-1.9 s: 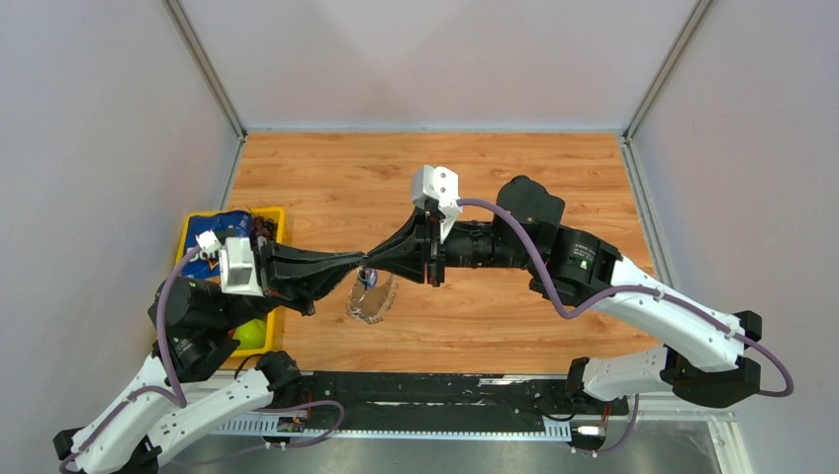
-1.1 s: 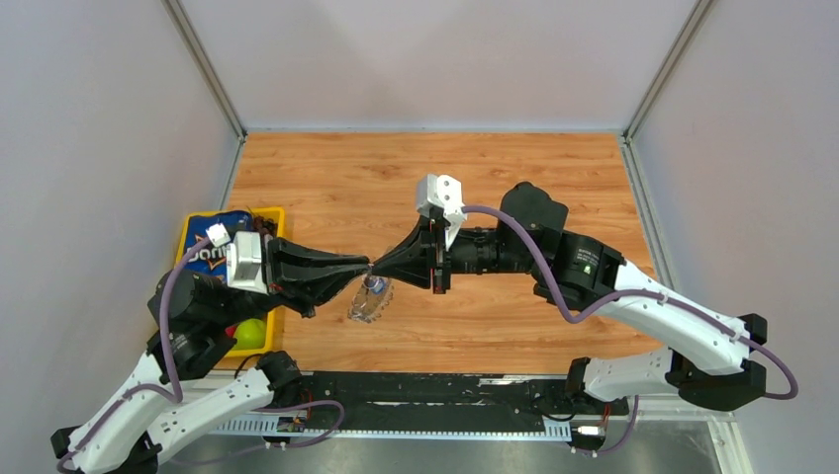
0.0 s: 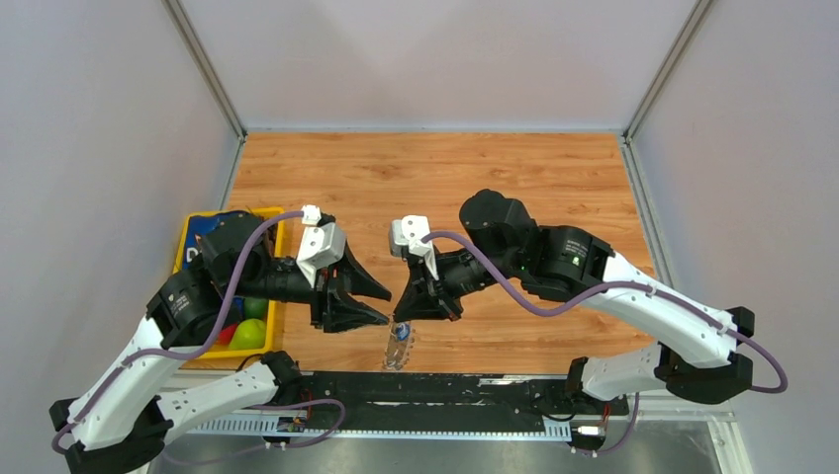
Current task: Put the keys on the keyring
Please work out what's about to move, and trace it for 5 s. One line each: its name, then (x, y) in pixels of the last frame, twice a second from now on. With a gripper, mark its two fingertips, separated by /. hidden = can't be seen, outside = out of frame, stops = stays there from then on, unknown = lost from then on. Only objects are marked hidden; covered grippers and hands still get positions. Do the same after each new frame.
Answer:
metal keyring plate with small rings: (399, 343) (391, 338) (393, 338) (392, 338) (393, 337) (393, 337) (391, 336) (393, 333) (390, 319) (382, 304) (380, 299)
key with blue tag: (401, 333) (397, 326) (397, 325) (396, 323) (396, 323) (397, 323) (398, 324) (400, 325) (392, 307) (388, 293) (386, 284)
robot's left gripper: (392, 296)/(390, 320) (390, 300)/(391, 314) (385, 295)/(386, 303) (386, 298)/(387, 307) (386, 301)/(386, 309) (388, 304)/(388, 309) (390, 308)/(390, 308) (389, 302)/(389, 302) (383, 289)/(383, 289) (375, 270)/(375, 270) (372, 264)/(372, 264)
robot's right gripper: (395, 316)/(395, 316) (390, 311)/(390, 311) (390, 309)/(390, 309) (390, 309)/(390, 309) (389, 308)/(389, 308) (389, 308)/(389, 308) (390, 310)/(390, 310) (392, 312)/(391, 302) (403, 294)/(403, 278) (394, 279)/(395, 273) (386, 268)/(387, 264)

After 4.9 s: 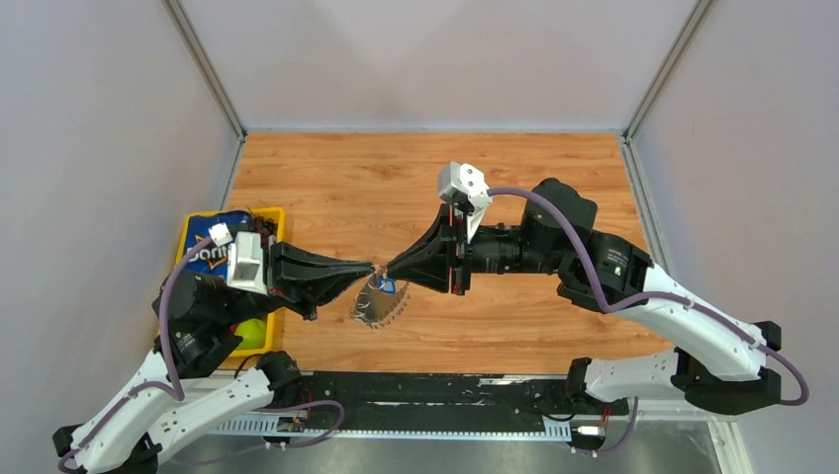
metal keyring plate with small rings: (380, 299) (380, 299) (376, 299) (375, 297) (379, 303) (391, 331) (392, 342) stops
key with blue tag: (387, 284) (385, 284) (385, 283) (380, 288) (383, 298) (393, 320) (396, 333) stops
robot's left gripper: (373, 265)/(373, 265) (371, 264)/(371, 264) (371, 262)/(371, 262) (371, 260)/(371, 260) (372, 259)/(372, 262) (369, 258)/(370, 293) (388, 290)/(386, 319) (394, 305)/(392, 318) stops
robot's right gripper: (387, 270)/(388, 266) (383, 264)/(384, 260) (375, 265)/(375, 262) (378, 269)/(378, 268) (379, 272)/(379, 272) (392, 309)/(392, 309) (394, 323)/(394, 323) (391, 316)/(391, 316) stops

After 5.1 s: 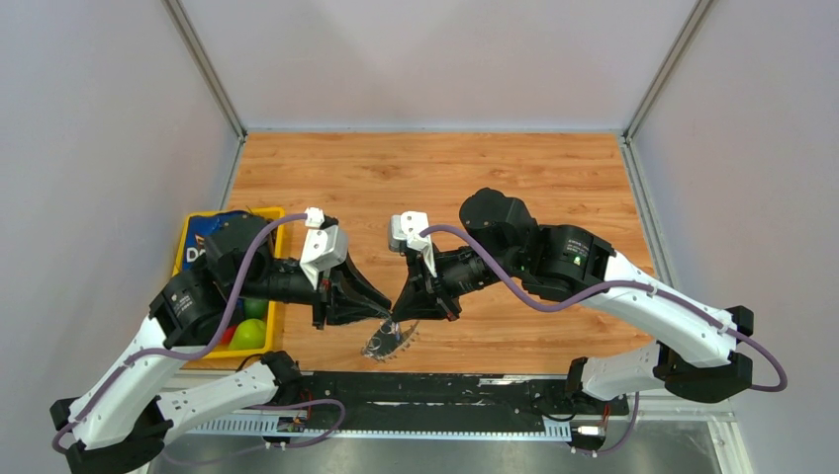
metal keyring plate with small rings: (391, 338) (393, 337) (392, 329) (391, 321) (391, 313) (389, 308) (387, 305) (386, 304) (387, 305) (380, 296) (381, 295)
key with blue tag: (395, 327) (397, 327) (398, 322) (398, 313) (398, 304) (397, 300) (397, 300) (396, 296) (391, 293) (384, 285) (385, 285)
robot's left gripper: (392, 304)/(391, 312) (393, 309)/(393, 309) (393, 303)/(393, 303) (392, 291)/(392, 291) (388, 281)/(388, 281) (384, 274)/(384, 274) (385, 274)/(385, 274) (381, 269)/(381, 269) stops
robot's right gripper: (392, 316)/(392, 316) (393, 315)/(393, 315) (394, 309)/(394, 309) (399, 302)/(399, 290) (401, 291)/(402, 283) (396, 287)/(396, 283) (393, 280)/(393, 277) (390, 281)/(390, 281) (388, 282)/(388, 282) (406, 273)/(406, 270) (392, 274)/(393, 269)

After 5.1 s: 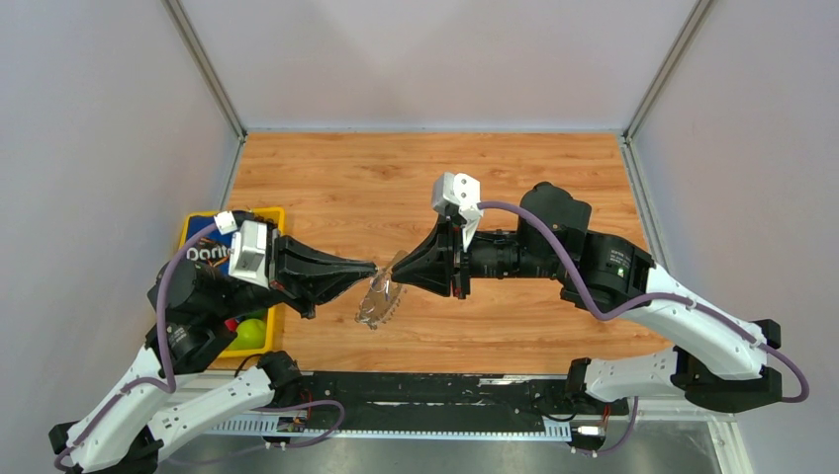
metal keyring plate with small rings: (381, 295) (379, 300) (378, 299) (375, 300) (369, 300) (371, 299) (376, 299) (379, 290) (389, 300) (393, 312) (384, 320)
key with blue tag: (385, 285) (384, 287) (384, 288) (381, 291) (377, 296) (374, 297) (377, 293) (384, 284) (391, 293) (393, 311) (390, 315)
robot's left gripper: (376, 266)/(376, 266) (375, 266)/(375, 266) (373, 267)/(373, 267) (371, 267)/(371, 267) (372, 266)/(372, 266) (370, 263)/(370, 263) (371, 263)/(371, 263) (382, 253)/(382, 253) (387, 266)/(387, 266) (388, 284)/(388, 284) (386, 288)/(386, 288)
robot's right gripper: (392, 275)/(392, 270) (390, 273)/(391, 268) (388, 273)/(389, 268) (383, 275)/(383, 274) (378, 280)/(378, 280) (378, 286)/(379, 286) (390, 280)/(392, 262) (399, 274)/(411, 244) (417, 285)/(432, 245) (414, 314)/(419, 267) (406, 313)/(405, 301)

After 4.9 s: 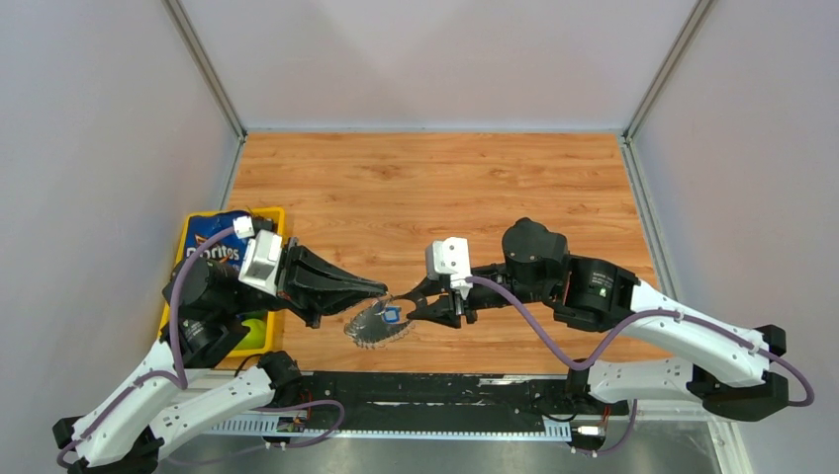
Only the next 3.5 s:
metal keyring plate with small rings: (383, 321) (389, 312) (419, 301) (455, 291) (460, 274) hidden (460, 272) (460, 272)
key with blue tag: (391, 316) (388, 313) (379, 296) hidden hidden hidden hidden (443, 237)
robot's left gripper: (386, 288)/(386, 288) (384, 280)/(384, 280) (355, 229)/(369, 262) (355, 222)/(383, 253) (354, 225)/(385, 253) (354, 224)/(387, 249) (353, 222)/(388, 245) (352, 216)/(390, 235)
robot's right gripper: (407, 315)/(406, 297) (411, 309)/(411, 309) (413, 292)/(413, 292) (437, 274)/(437, 274) (455, 259)/(455, 259) (442, 265)/(461, 254) (433, 243)/(471, 226) (455, 230)/(497, 216)

